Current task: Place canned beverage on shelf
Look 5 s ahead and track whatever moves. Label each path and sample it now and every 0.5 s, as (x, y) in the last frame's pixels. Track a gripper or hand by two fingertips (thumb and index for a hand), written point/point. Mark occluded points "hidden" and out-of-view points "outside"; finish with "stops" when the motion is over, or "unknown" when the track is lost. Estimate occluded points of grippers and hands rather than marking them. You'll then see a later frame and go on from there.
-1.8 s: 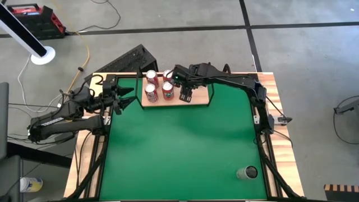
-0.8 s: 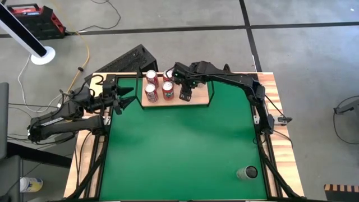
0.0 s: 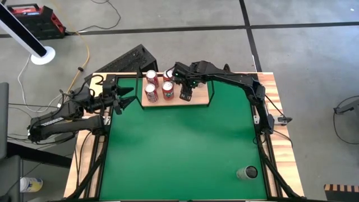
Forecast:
robot's left gripper: (134, 88)/(136, 96) (134, 88)/(136, 96) (134, 88)/(136, 97) (130, 82)/(135, 91) (130, 82)/(135, 90) (134, 88)/(137, 97) (130, 91)/(128, 99) stops
robot's right gripper: (185, 91)/(188, 83) (184, 93)/(188, 81) (183, 86)/(188, 74) (186, 114)/(193, 101) (199, 152)/(210, 143) (216, 180)/(223, 167) (234, 183)/(233, 168) (259, 162)/(260, 149) (259, 156)/(268, 150) (257, 162)/(268, 158) (253, 163)/(268, 159)

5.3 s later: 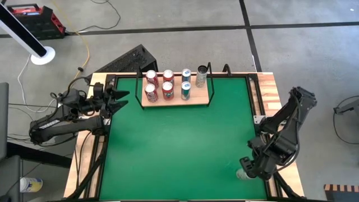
pale green can with black top: (247, 173) (247, 173) (247, 173) (247, 173) hidden hidden hidden hidden hidden (208, 121) (202, 96)
robot's left gripper: (129, 93)/(128, 101) (129, 91)/(128, 100) (129, 92)/(128, 100) (129, 92)/(128, 100) (129, 91)/(128, 100) (128, 89)/(127, 97) (128, 90)/(127, 98) (120, 88)/(121, 97) (126, 93)/(127, 100) stops
robot's right gripper: (249, 167)/(263, 163) (247, 162)/(262, 159) (242, 162)/(257, 160) (240, 164)/(255, 162) (246, 174)/(261, 170) (246, 179)/(261, 175) (245, 176)/(259, 171) (246, 175)/(257, 171) (231, 160)/(241, 156) (208, 123)/(218, 119) (203, 97)/(211, 93)

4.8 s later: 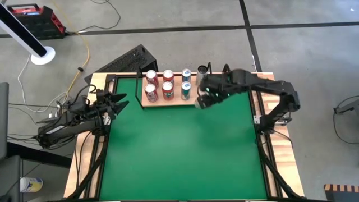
pale green can with black top: (201, 100) (203, 89) (203, 85) (203, 86) stops
hand on the left: outside outside outside outside outside outside (352, 9)/(355, 7) (341, 7)/(345, 9) (343, 4)/(344, 7) outside outside
hand on the right: outside outside outside outside outside outside outside outside outside (341, 12)/(340, 16) (323, 8)/(321, 13)
robot's right gripper: (205, 104)/(214, 100) (204, 89)/(212, 83) (206, 87)/(213, 81) (205, 89)/(212, 83) (203, 91)/(210, 85) (201, 91)/(208, 85) (203, 91)/(209, 85) (204, 91)/(211, 84) (202, 92)/(211, 83) (201, 89)/(211, 81) (201, 88)/(209, 81)

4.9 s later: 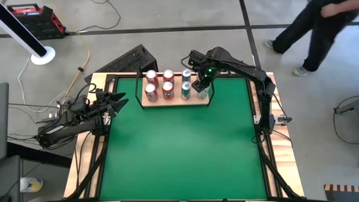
hand on the left: outside outside outside outside outside outside outside outside (126, 15)/(123, 19) (175, 7)/(171, 11) outside
hand on the right: (323, 8)/(321, 13) outside outside outside outside outside outside outside (194, 6)/(199, 9) outside outside
robot's left gripper: (126, 94)/(128, 100) (126, 94)/(128, 100) (126, 94)/(128, 101) (127, 96)/(128, 103) (128, 98)/(129, 104) (128, 99)/(129, 105) (127, 96)/(128, 102) (126, 94)/(127, 101) (125, 92)/(127, 99) (126, 95)/(128, 102) (138, 108)/(138, 108)
robot's right gripper: (201, 89)/(210, 81) (201, 88)/(209, 82) (200, 87)/(209, 83) (201, 85)/(210, 82) (199, 85)/(209, 81) (199, 84)/(210, 79) (202, 75)/(212, 66) (210, 96)/(215, 86) (202, 116)/(203, 106) (208, 118)/(208, 118) (214, 114)/(214, 114)

